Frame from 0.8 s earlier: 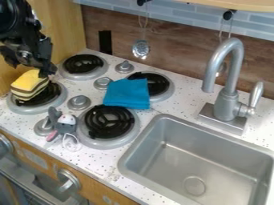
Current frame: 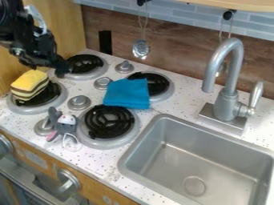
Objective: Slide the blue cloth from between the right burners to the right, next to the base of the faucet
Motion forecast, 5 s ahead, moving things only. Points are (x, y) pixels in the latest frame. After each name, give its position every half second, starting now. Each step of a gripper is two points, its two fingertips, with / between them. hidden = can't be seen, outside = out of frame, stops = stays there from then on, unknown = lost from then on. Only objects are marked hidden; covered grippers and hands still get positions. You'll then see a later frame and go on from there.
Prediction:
blue folded cloth: (128, 94) (128, 94) (128, 94) (128, 94) (128, 94) (128, 95) (130, 96) (137, 98) (146, 98) (156, 98) (165, 98)
black robot gripper: (60, 77)/(33, 68) (88, 78)/(64, 72) (98, 83)/(76, 76) (106, 84)/(85, 77) (119, 88)/(98, 82) (124, 94)/(104, 88) (126, 101)/(107, 95) (136, 106)/(115, 100) (147, 109)/(126, 101) (160, 107)/(138, 100) (172, 106)/(149, 98)

